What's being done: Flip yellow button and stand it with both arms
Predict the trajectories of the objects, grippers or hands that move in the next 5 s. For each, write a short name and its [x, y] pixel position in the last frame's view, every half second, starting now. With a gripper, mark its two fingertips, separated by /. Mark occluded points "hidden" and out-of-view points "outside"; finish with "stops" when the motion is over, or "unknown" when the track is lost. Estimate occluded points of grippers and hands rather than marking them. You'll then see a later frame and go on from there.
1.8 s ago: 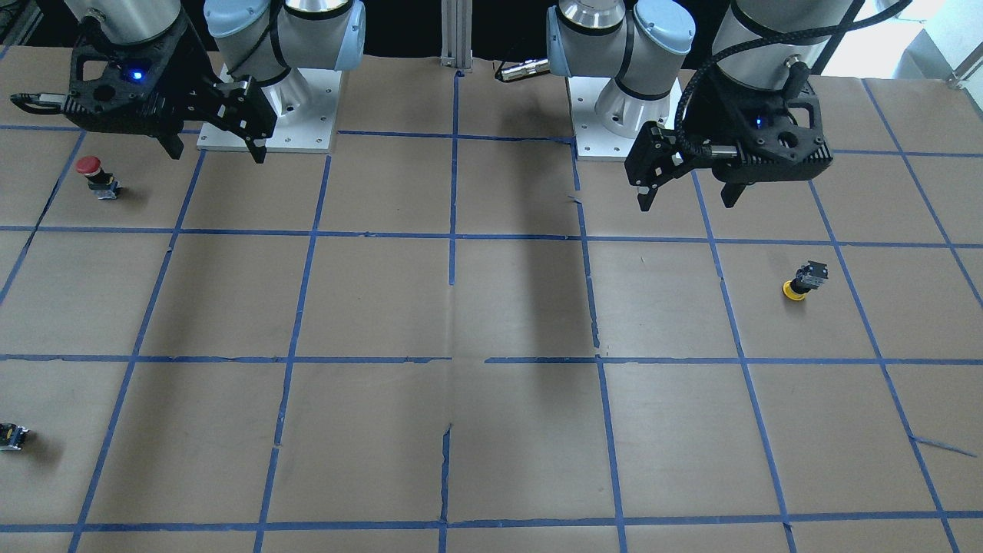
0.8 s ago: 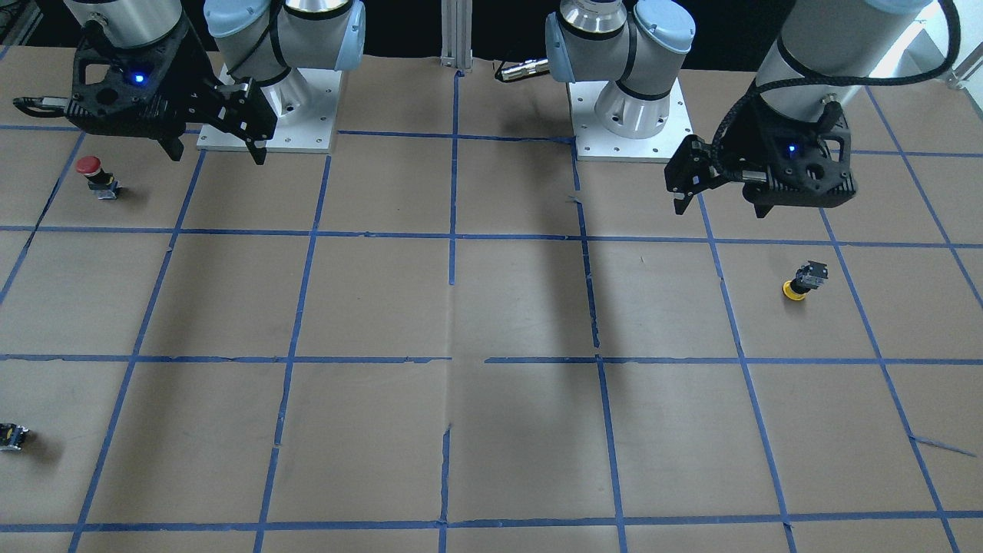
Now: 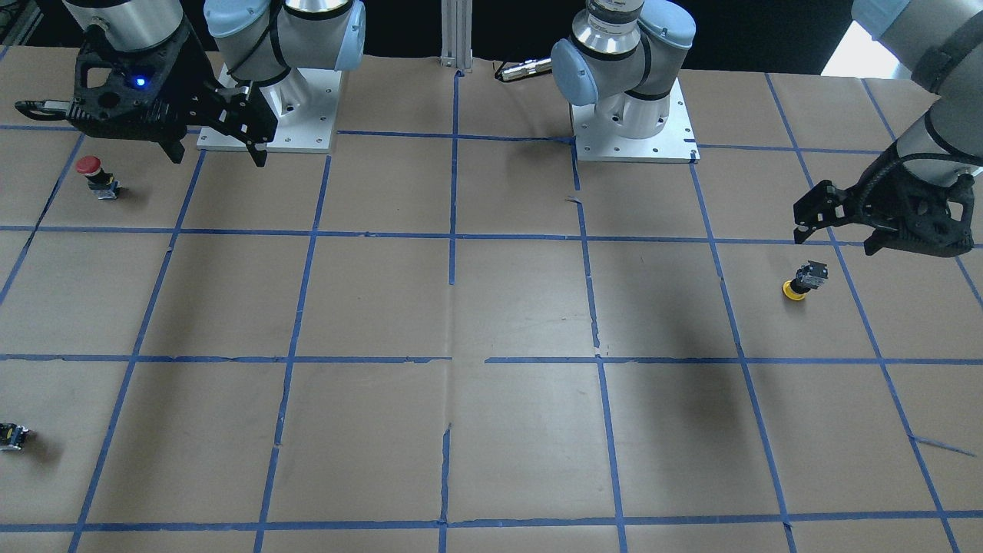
yellow push button: [805, 281] [805, 281] [805, 281] [805, 281] [805, 281] [805, 281] [798, 280] [753, 276] [708, 272] [614, 247] [520, 195]
robot's left gripper: [861, 249]/[797, 239] [875, 264]/[818, 253] [847, 275]/[797, 261] [842, 291]/[792, 276] [833, 284]/[783, 273] [829, 281]/[784, 271] [816, 280]/[792, 275] [808, 278]/[786, 272] [746, 270]/[724, 262] [632, 252]/[612, 240] [520, 198]/[507, 179]
robot's right gripper: [260, 160]/[184, 156] [260, 160]/[185, 156] [261, 160]/[185, 156] [261, 160]/[186, 157] [258, 164]/[182, 161] [257, 164]/[181, 161] [256, 168]/[180, 165] [253, 170]/[178, 166] [237, 173]/[163, 166] [250, 180]/[192, 158] [285, 184]/[253, 152]

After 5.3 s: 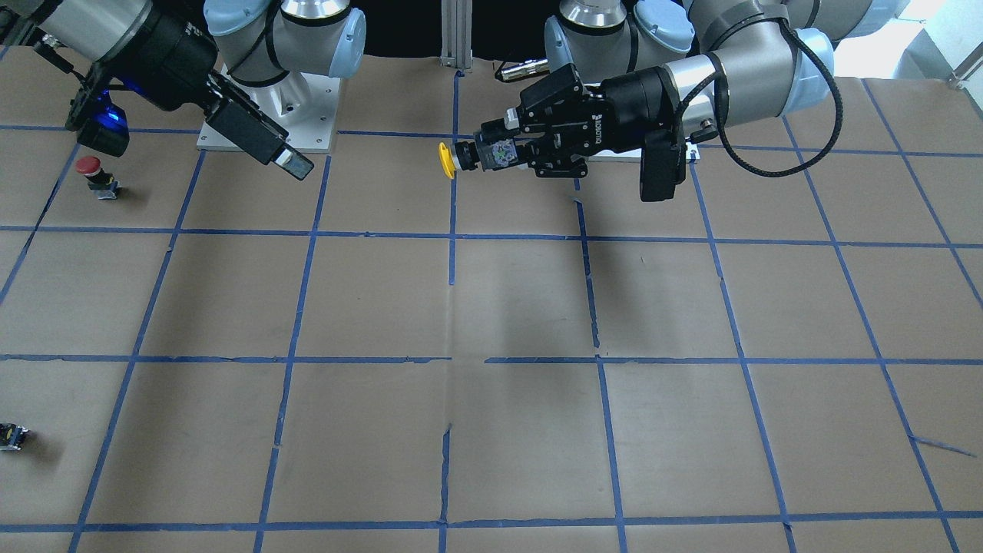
yellow push button: [479, 155] [462, 131] [445, 106] [428, 82] [427, 81] [427, 81] [421, 81] [392, 100] [325, 140] [248, 183] [174, 217]
robot's left gripper: [489, 160]/[481, 136] [442, 101]/[437, 71] [437, 96]/[433, 66] [436, 89]/[433, 59] [436, 90]/[433, 60] [436, 90]/[433, 60] [438, 91]/[434, 54] [450, 105]/[445, 42] [468, 140]/[448, 86] [522, 200]/[482, 170] [596, 215]/[543, 205]
robot's right gripper: [306, 170]/[284, 140] [346, 119]/[333, 102] [383, 94]/[366, 82] [396, 94]/[382, 76] [399, 95]/[386, 77] [404, 96]/[396, 85] [404, 93]/[397, 84] [381, 110]/[376, 101] [281, 169]/[275, 160] [209, 196]/[195, 188] [126, 230]/[106, 217]

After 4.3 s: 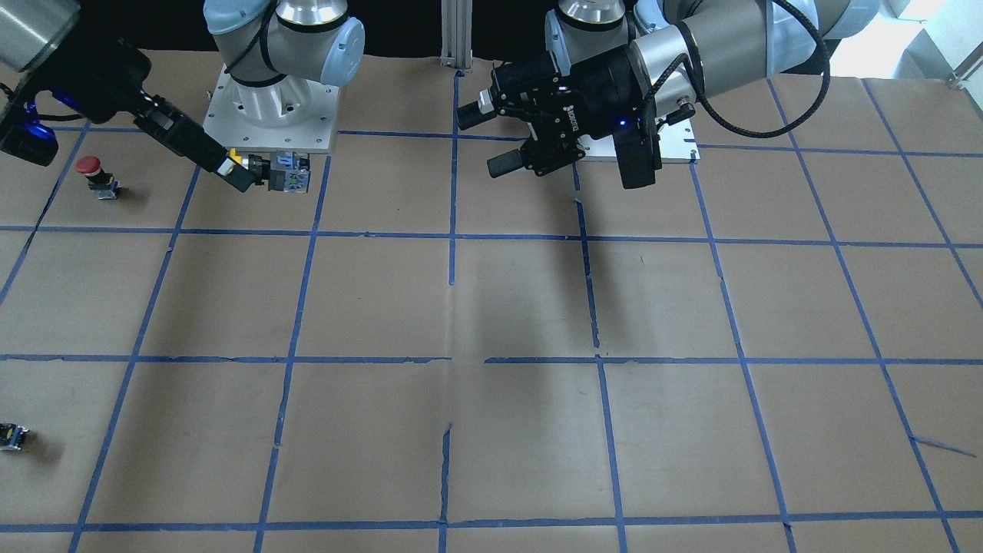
yellow push button: [273, 170] [199, 205] [125, 240] [79, 262] [60, 271] [42, 279] [46, 288] [50, 293] stops
robot's left gripper: [499, 181]/[466, 142] [569, 217]/[520, 201] [649, 207]/[589, 204] [701, 199]/[631, 194] [700, 193]/[628, 181] [704, 192]/[631, 181] [707, 191]/[635, 181] [713, 190]/[640, 181] [727, 198]/[651, 189] stops
robot's right gripper: [235, 187]/[222, 179] [153, 218]/[134, 207] [90, 257]/[70, 242] [39, 275]/[19, 257] [29, 280]/[12, 260] [26, 286]/[11, 265] [31, 291]/[17, 270] [36, 298]/[23, 277] [44, 304]/[17, 266] [47, 299]/[7, 254] [50, 279]/[1, 237]

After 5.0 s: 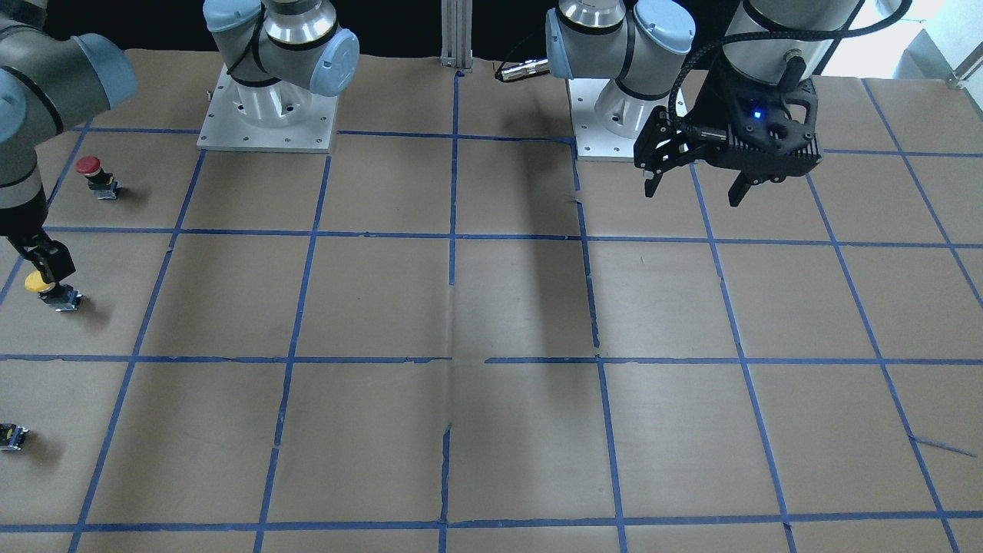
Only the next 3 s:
robot's right gripper: [51, 278]/[2, 236] [100, 242]/[47, 209] [189, 210]/[122, 190] [258, 154]/[187, 142] [267, 156]/[198, 146] stops

